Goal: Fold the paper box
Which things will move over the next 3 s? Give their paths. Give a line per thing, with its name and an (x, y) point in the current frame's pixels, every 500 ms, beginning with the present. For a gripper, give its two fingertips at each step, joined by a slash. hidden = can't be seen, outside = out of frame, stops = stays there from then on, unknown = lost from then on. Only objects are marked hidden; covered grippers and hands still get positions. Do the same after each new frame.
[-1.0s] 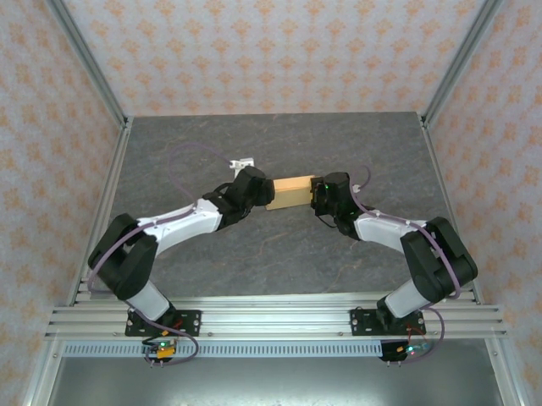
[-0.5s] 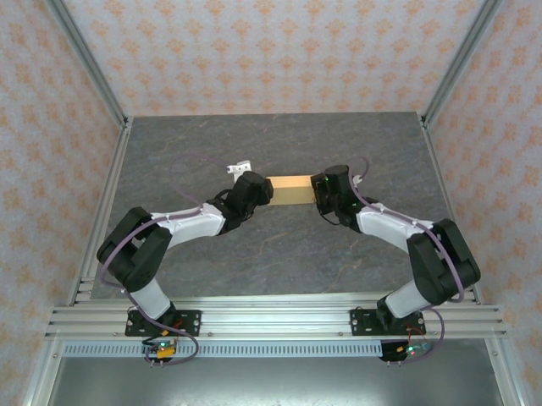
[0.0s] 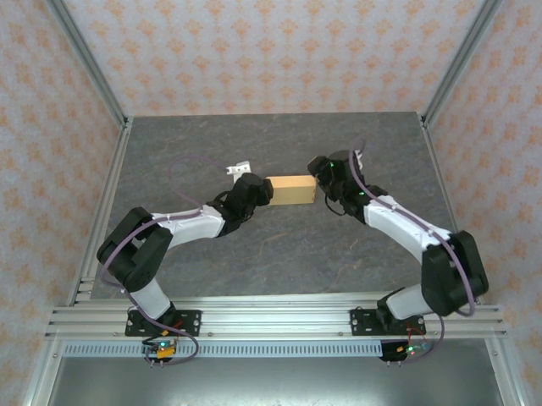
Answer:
brown paper box: (290, 189) (291, 191) (295, 199) (298, 207) (300, 212) stops
robot's left gripper: (252, 188)/(265, 184) (250, 190)/(267, 188) (243, 205)/(265, 210) (201, 178)/(235, 187) (179, 192)/(209, 198) (167, 192)/(197, 192) (167, 191)/(196, 190)
robot's right gripper: (314, 165)/(325, 179) (322, 177)/(336, 192) (355, 169)/(374, 183) (361, 185)/(396, 188) (362, 194)/(393, 197) (366, 188)/(394, 194) (365, 185)/(393, 191)

